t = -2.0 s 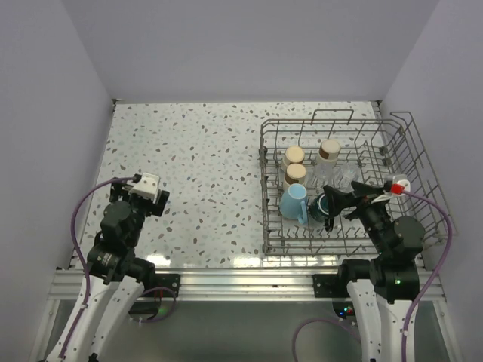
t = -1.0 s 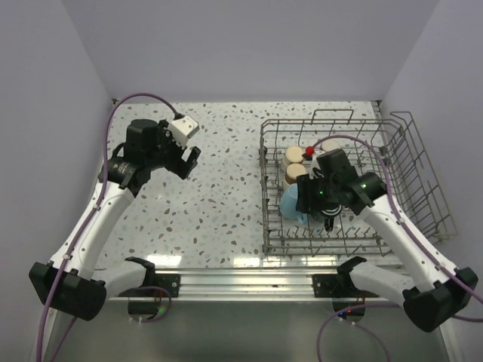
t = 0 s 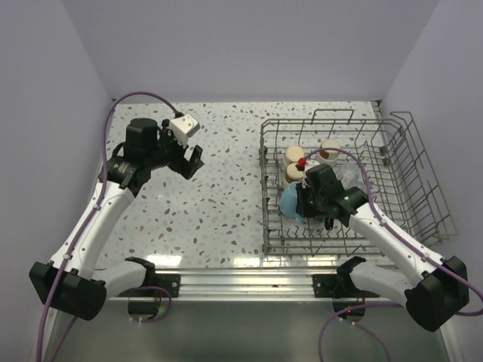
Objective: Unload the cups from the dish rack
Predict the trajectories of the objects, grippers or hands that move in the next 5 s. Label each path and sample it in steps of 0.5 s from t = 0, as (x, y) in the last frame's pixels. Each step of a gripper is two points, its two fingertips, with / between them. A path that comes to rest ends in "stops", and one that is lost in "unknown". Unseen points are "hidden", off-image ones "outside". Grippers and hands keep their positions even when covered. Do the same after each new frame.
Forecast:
light blue mug: (293, 201) (296, 193) (282, 148) (257, 112) (248, 108) (239, 111) (196, 133) (128, 170) (122, 185) stops
robot's left gripper: (183, 146)/(203, 163) (185, 146)/(204, 163) (206, 132)/(220, 149) (226, 116)/(232, 129) (230, 111)/(233, 120) (231, 121)/(231, 122) (202, 138)/(202, 138) (125, 175)/(125, 175) (123, 190)/(123, 190) (119, 179)/(128, 186) (167, 154)/(175, 167)
robot's right gripper: (298, 209)/(302, 209) (302, 202)/(306, 201) (287, 161)/(291, 160) (259, 125)/(261, 124) (248, 123)/(250, 123) (242, 129)/(245, 128) (240, 148)/(259, 144) (248, 159)/(268, 151) (249, 163)/(269, 154) (269, 170)/(295, 165) (317, 190)/(346, 192)

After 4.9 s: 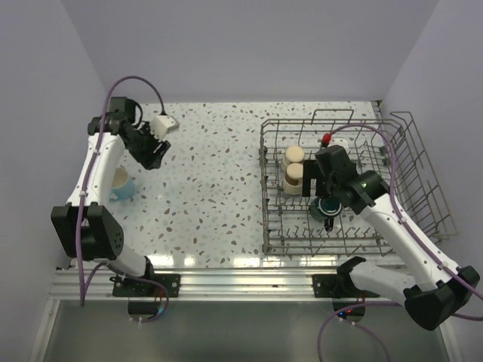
dark green mug: (325, 209) (325, 209) (325, 209) (326, 206) (325, 204) (328, 199) (330, 193) (318, 165) (258, 129) (234, 119) (231, 107)
robot's left gripper: (150, 155)/(160, 166) (179, 154)/(187, 166) (183, 154)/(191, 166) (185, 154)/(192, 167) (186, 154)/(192, 167) (186, 154)/(193, 167) (187, 153)/(193, 167) (197, 146)/(202, 160) (211, 118)/(214, 132) (210, 112)/(213, 125) (210, 112)/(212, 124)
robot's right gripper: (308, 187)/(337, 187) (320, 204)/(349, 208) (321, 215)/(340, 218) (322, 213)/(338, 216) (320, 209)/(334, 211) (322, 211)/(334, 213) (326, 213)/(329, 213) (331, 187)/(335, 187) (257, 137)/(259, 136) (238, 137)/(240, 136) (237, 125)/(239, 123)

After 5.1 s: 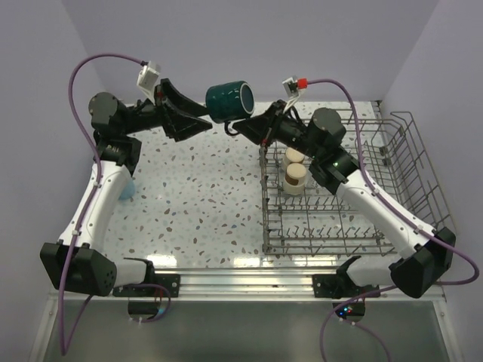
dark green mug: (229, 104) (208, 105) (176, 100) (135, 120) (129, 149) stops
robot's left gripper: (210, 110)/(211, 123) (211, 117)/(211, 118) (172, 98)/(173, 98) (140, 126)/(141, 127) (133, 152)/(133, 152) (132, 158)/(133, 158) (131, 156)/(136, 160) (131, 133)/(142, 141) (140, 119)/(155, 129) (150, 120)/(164, 131) (158, 122)/(172, 134)
robot's right gripper: (234, 124)/(236, 123) (217, 128)/(218, 127) (216, 140)/(232, 133) (225, 153)/(244, 145) (232, 159)/(252, 150) (233, 160)/(253, 151) (238, 159)/(259, 151) (287, 150)/(313, 150) (281, 151)/(306, 148) (281, 152)/(306, 148) (286, 154)/(306, 152)

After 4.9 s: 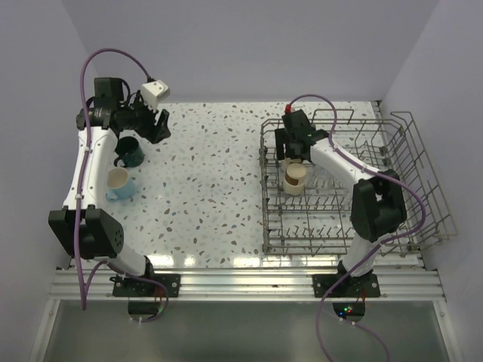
cream cup with brown band: (293, 160) (294, 157) (284, 129) (245, 118) (222, 120) (220, 120) (193, 116) (179, 140) (182, 140) (181, 144) (181, 145)
robot's left gripper: (157, 122)/(170, 134) (162, 122)/(175, 134) (178, 115)/(189, 128) (206, 121)/(210, 133) (212, 119)/(213, 131) (212, 127)/(212, 127) (192, 121)/(193, 121) (177, 149)/(177, 149) (181, 146)/(181, 146) (183, 151)/(183, 151) (182, 143)/(187, 154)
robot's right gripper: (285, 155)/(307, 152) (287, 152)/(306, 150) (293, 120)/(314, 120) (235, 116)/(249, 114) (224, 115)/(236, 113) (221, 116)/(232, 114) (228, 132)/(249, 128) (250, 135)/(276, 129) (254, 143)/(281, 136) (259, 147)/(285, 140) (288, 155)/(316, 153)

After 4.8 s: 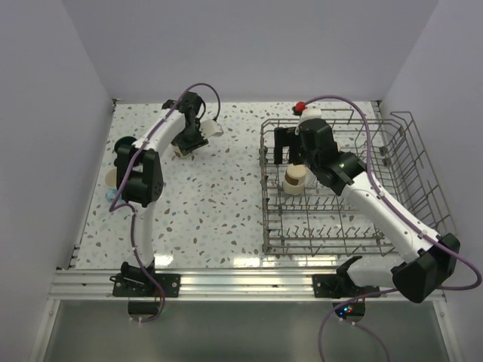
cream cup with brown band: (294, 179) (294, 179) (294, 179) (295, 174) (279, 121) (244, 121) (234, 120) (210, 113) (186, 109) (184, 122) (181, 133)
robot's left gripper: (182, 147)/(186, 155) (183, 120)/(193, 134) (187, 129)/(197, 143) (191, 130)/(201, 144) (211, 125)/(219, 141) (226, 132)/(229, 145) (228, 128)/(229, 133) (217, 121)/(217, 121) (182, 119)/(182, 119) (176, 142)/(176, 142) (178, 142)/(178, 142)
robot's right gripper: (276, 149)/(304, 146) (284, 171)/(310, 167) (285, 174)/(307, 170) (288, 169)/(307, 166) (278, 118)/(297, 114) (246, 118)/(258, 116) (238, 119)/(248, 117) (233, 128)/(249, 126) (242, 138)/(262, 133) (247, 148)/(268, 143) (249, 151)/(270, 145)

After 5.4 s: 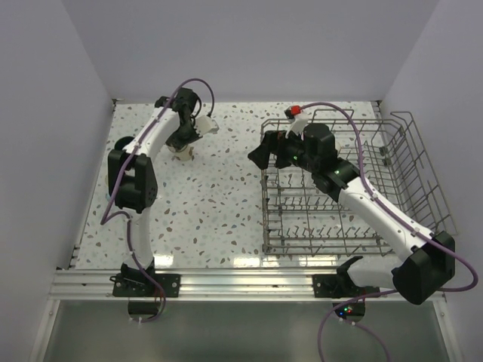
tall white cup with brown band: (328, 155) (328, 155) (328, 155) (328, 155) (328, 154) (331, 139) (314, 124) (245, 114) (226, 114) (215, 112) (188, 105)
robot's left gripper: (178, 150)/(178, 150) (178, 137)/(184, 148) (183, 124)/(193, 139) (188, 139)/(198, 154) (187, 136)/(200, 153) (190, 132)/(204, 150) (197, 123)/(207, 138) (201, 120)/(204, 135) (210, 122)/(211, 134) (208, 124)/(208, 124) (186, 110)/(186, 110)
robot's right gripper: (249, 155)/(271, 149) (257, 152)/(281, 148) (306, 138)/(333, 141) (318, 142)/(343, 146) (322, 146)/(340, 149) (328, 138)/(348, 141) (313, 110)/(334, 113) (246, 106)/(257, 104) (227, 110)/(236, 108) (219, 110)/(226, 108) (214, 132)/(230, 130)

